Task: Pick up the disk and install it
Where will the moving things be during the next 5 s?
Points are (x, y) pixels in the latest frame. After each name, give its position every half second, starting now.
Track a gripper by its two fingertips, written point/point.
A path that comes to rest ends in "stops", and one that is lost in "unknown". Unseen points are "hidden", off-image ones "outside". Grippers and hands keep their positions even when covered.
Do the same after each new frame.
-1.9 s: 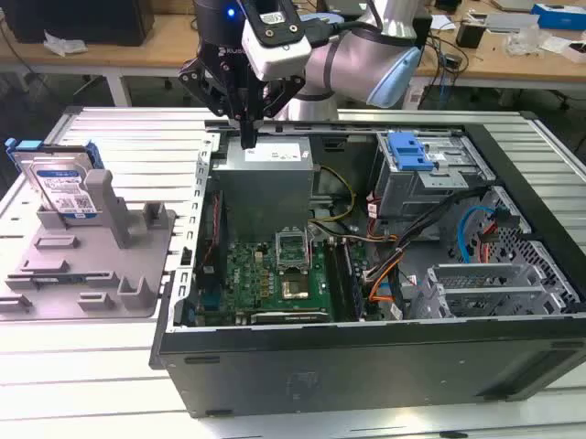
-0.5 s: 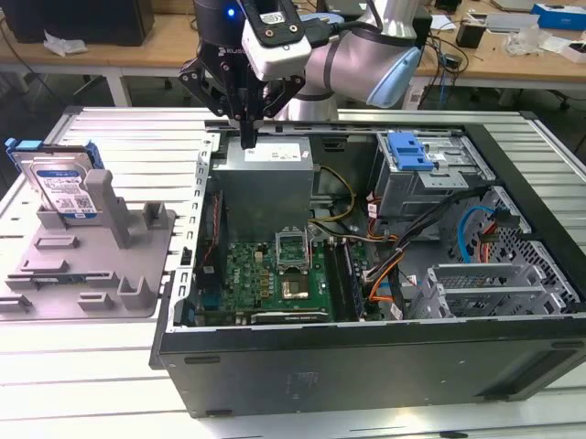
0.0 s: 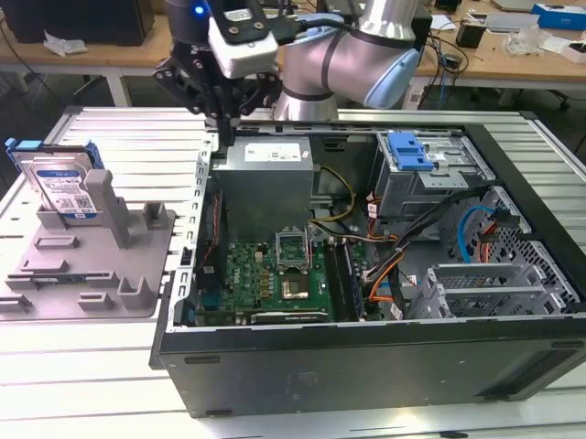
gripper: (226, 145)/(226, 145) (206, 142)/(205, 142) (189, 140)/(189, 140) (174, 138)/(174, 138) (146, 131)/(145, 131) (125, 127)/(125, 127) (110, 124)/(109, 124) (88, 120)/(87, 120) (63, 114)/(62, 114) (53, 112)/(53, 112) (53, 112)/(53, 112)

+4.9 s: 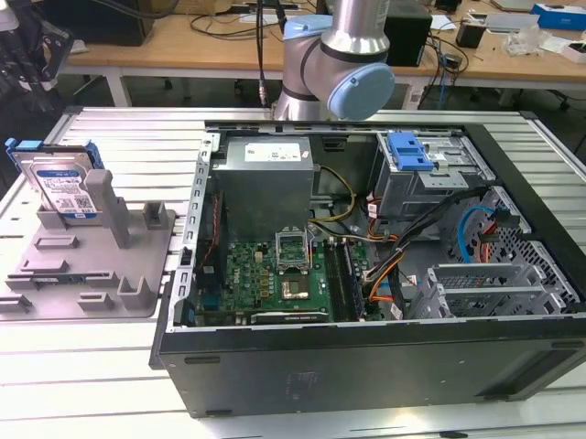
gripper: (53, 112)/(53, 112) (53, 112)/(53, 112) (53, 112)/(53, 112) (51, 112)/(51, 112) (53, 112)/(48, 113) (61, 111)/(39, 114) (64, 109)/(33, 115) (64, 108)/(32, 117) stops

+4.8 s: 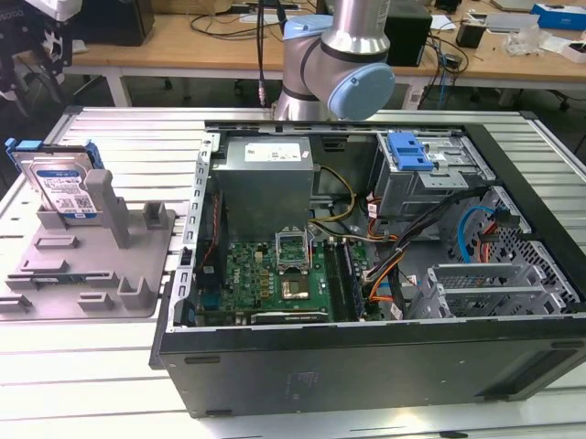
gripper: (60, 108)/(32, 120) (58, 108)/(33, 122) (57, 108)/(34, 123) (55, 109)/(35, 125) (53, 110)/(36, 126) (52, 111)/(36, 127) (53, 111)/(37, 127) (52, 112)/(36, 128) (54, 113)/(39, 129) (53, 113)/(38, 129) (41, 114)/(25, 130)

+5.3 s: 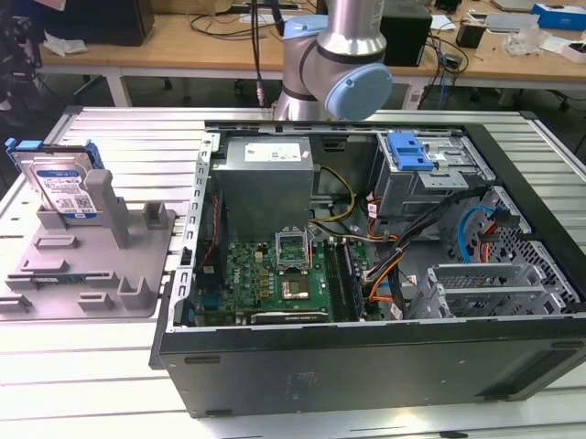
gripper: (38, 115)/(22, 131) (39, 120)/(23, 136) (36, 123)/(22, 140) (38, 128)/(24, 144) (39, 130)/(26, 147) (39, 132)/(27, 149) (39, 134)/(27, 151) (38, 136)/(27, 152) (39, 138)/(28, 155) (41, 141)/(30, 157) (42, 143)/(32, 160)

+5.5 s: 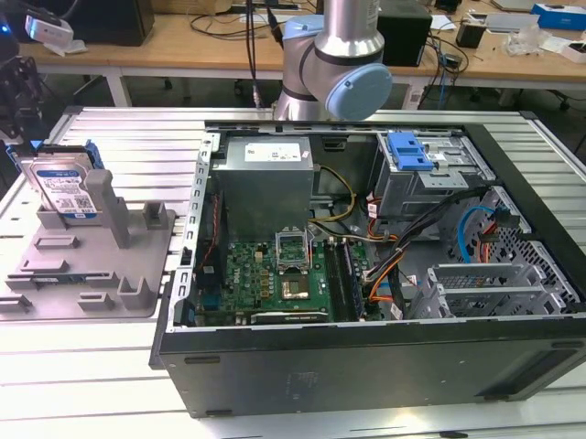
gripper: (43, 146)/(33, 162) (44, 148)/(34, 165) (45, 150)/(35, 167) (46, 153)/(36, 170) (47, 155)/(37, 172) (48, 157)/(38, 174) stops

